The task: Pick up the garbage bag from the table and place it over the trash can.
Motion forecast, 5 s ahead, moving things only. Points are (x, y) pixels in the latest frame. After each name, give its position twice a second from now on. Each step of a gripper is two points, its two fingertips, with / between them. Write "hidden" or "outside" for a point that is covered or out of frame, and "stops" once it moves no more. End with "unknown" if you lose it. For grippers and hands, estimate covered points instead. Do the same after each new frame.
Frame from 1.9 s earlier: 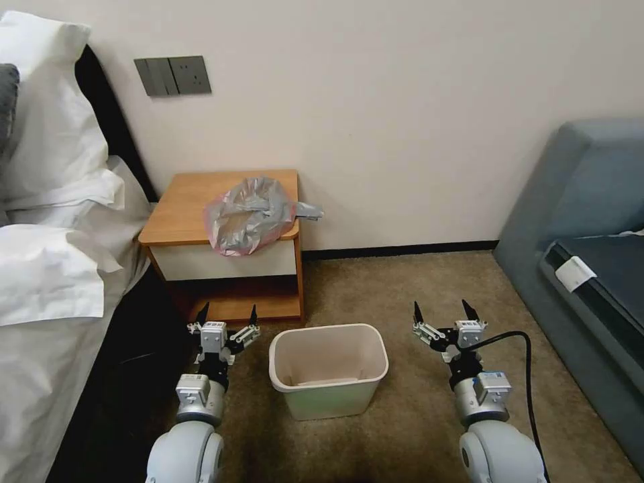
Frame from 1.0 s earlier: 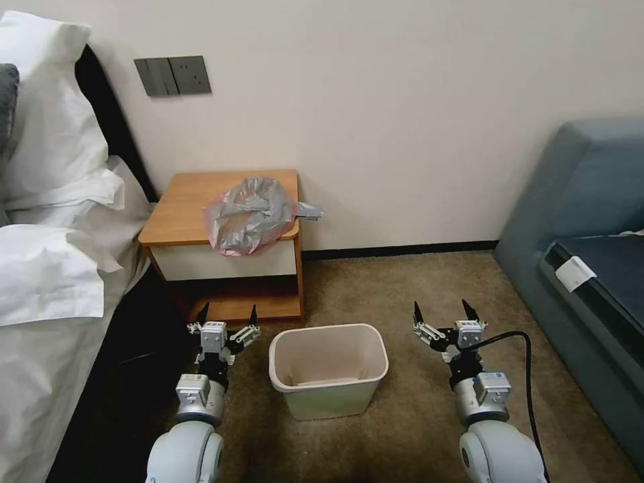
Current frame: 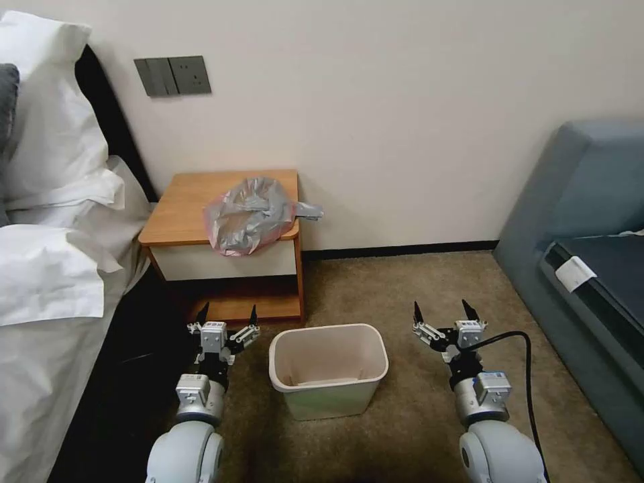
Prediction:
robot's left gripper: (209, 304)/(255, 305) (114, 228)/(178, 219) (127, 224)/(193, 221) (145, 239)/(207, 238) (142, 249)/(202, 245) (136, 247)/(198, 243) (133, 253)/(197, 249) (133, 255)/(195, 251) (125, 258)/(188, 252) (119, 259)/(182, 252) (117, 257)/(180, 249)
robot's right gripper: (462, 303)/(416, 304) (518, 250)/(457, 254) (553, 222)/(478, 231) (545, 231)/(475, 239) (524, 221)/(460, 232) (449, 200)/(404, 230) (387, 212)/(366, 245) (344, 208)/(339, 239) (325, 196)/(323, 227) (305, 188)/(305, 220) (307, 193)/(307, 217)

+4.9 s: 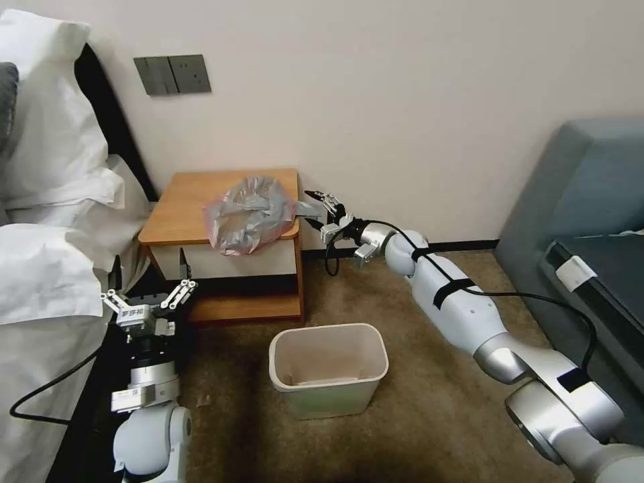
gray garbage bag: (254, 215) (254, 215) (255, 226) (264, 250) (272, 281) (272, 321) (286, 351) (292, 361) (291, 366) stops
robot's right gripper: (307, 192)/(307, 219) (305, 206)/(305, 216) (307, 210)/(307, 210) (314, 230)/(314, 230) (322, 257)/(322, 257) (330, 295)/(330, 295) (338, 325)/(338, 325) (350, 335)/(350, 335) (349, 346)/(349, 346) (350, 343)/(351, 350) (357, 335)/(366, 364)

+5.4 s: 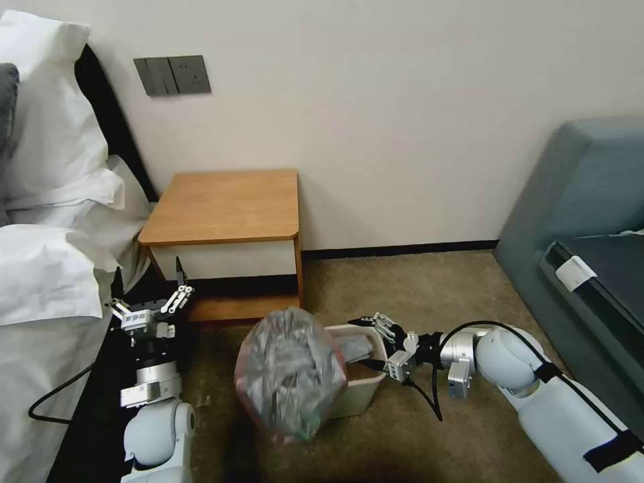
robot's left gripper: (118, 268)/(176, 258) (116, 266)/(175, 256) (142, 263)/(201, 256) (209, 293)/(255, 284) (235, 320)/(279, 316) (240, 342)/(283, 339) (246, 352)/(287, 348) (249, 356)/(288, 350) (251, 359)/(290, 353) (258, 358)/(286, 353) (269, 357)/(276, 355)
robot's right gripper: (351, 323)/(361, 362) (358, 301)/(363, 341) (425, 228)/(390, 269) (467, 224)/(416, 248) (463, 227)/(412, 251) (463, 227)/(412, 251) (459, 230)/(408, 254) stops

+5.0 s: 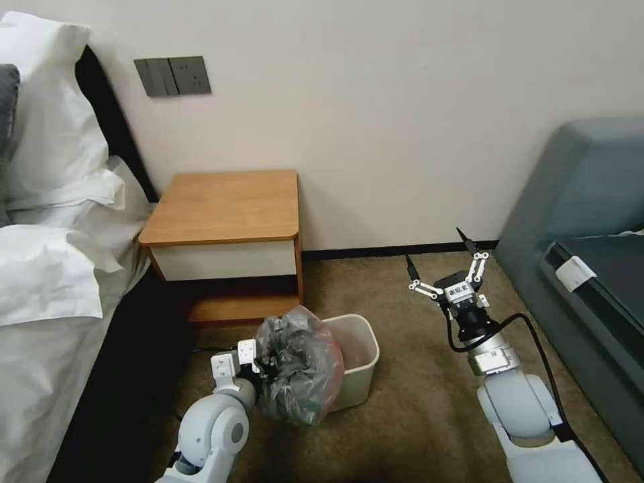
gray garbage bag: (298, 364) (298, 370) (296, 355) (292, 344) (288, 337) (286, 332) (284, 327) (283, 324) stops
pale green trash can: (322, 363) (325, 370) (323, 349) (319, 336) (315, 328) (313, 323) (311, 319) (311, 318) stops
robot's left gripper: (269, 357)/(276, 355) (274, 349)/(276, 349) (272, 334)/(274, 333) (258, 318)/(261, 318) (259, 315)/(262, 314) (258, 310)/(260, 310) (256, 303)/(258, 303) (256, 300)/(258, 300) stops
robot's right gripper: (458, 232)/(407, 255) (458, 231)/(407, 255) (462, 226)/(409, 251) (464, 207)/(404, 235) (418, 203)/(364, 236) (356, 275)/(318, 313) (347, 296)/(310, 319) (350, 298)/(312, 313) (341, 295)/(300, 312) (336, 291)/(296, 305) (327, 292)/(297, 302)

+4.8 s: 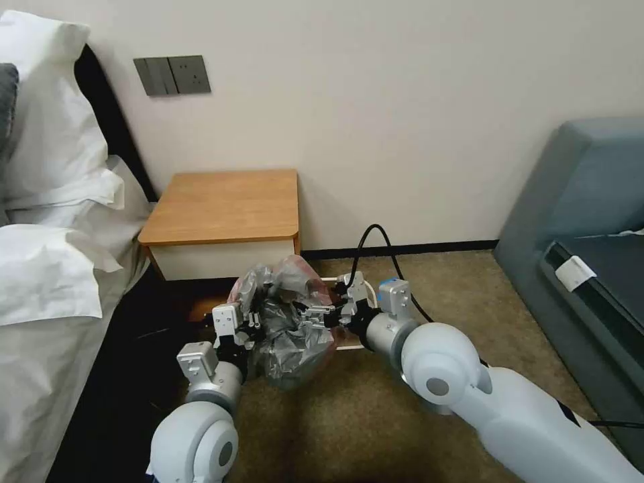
gray garbage bag: (282, 321) (281, 321) (282, 321) (290, 317) (298, 314) (304, 306) (300, 303) (297, 302) (299, 302) (302, 302) (305, 303)
robot's right gripper: (333, 291)/(295, 304) (321, 296)/(304, 302) (311, 298)/(311, 298) (326, 282)/(326, 282) (347, 268)/(347, 268) (356, 258)/(356, 258) (345, 247)/(345, 247) (333, 241)/(333, 241) (338, 244)/(337, 244) (337, 248)/(336, 248) (351, 246)/(350, 246)

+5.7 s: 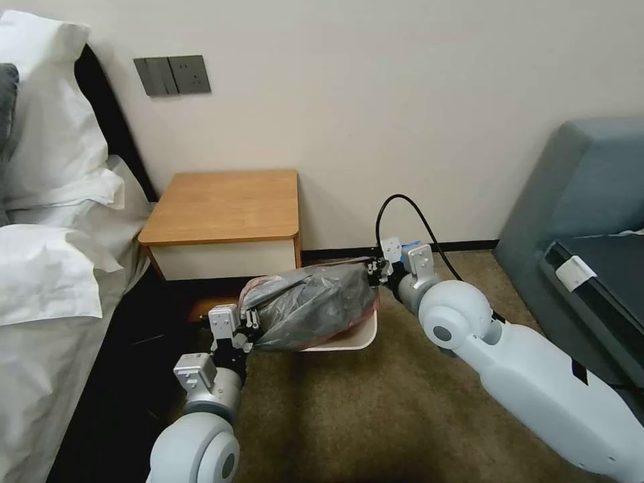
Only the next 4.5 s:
pale green trash can: (309, 314) (314, 324) (317, 326) (316, 322) (314, 318) (309, 313) (305, 309) stops
robot's left gripper: (251, 291)/(254, 291) (254, 297)/(257, 297) (262, 298)/(265, 298) (265, 292)/(267, 292) (257, 286)/(259, 285) (250, 283)/(253, 283) stops
robot's right gripper: (367, 259)/(367, 259) (351, 237)/(351, 237) (348, 241)/(347, 241) (364, 251)/(364, 251) (383, 257)/(383, 257) (386, 272)/(386, 272) (383, 250)/(382, 250) (386, 256)/(386, 256) (388, 265)/(388, 266) (371, 269)/(371, 269)

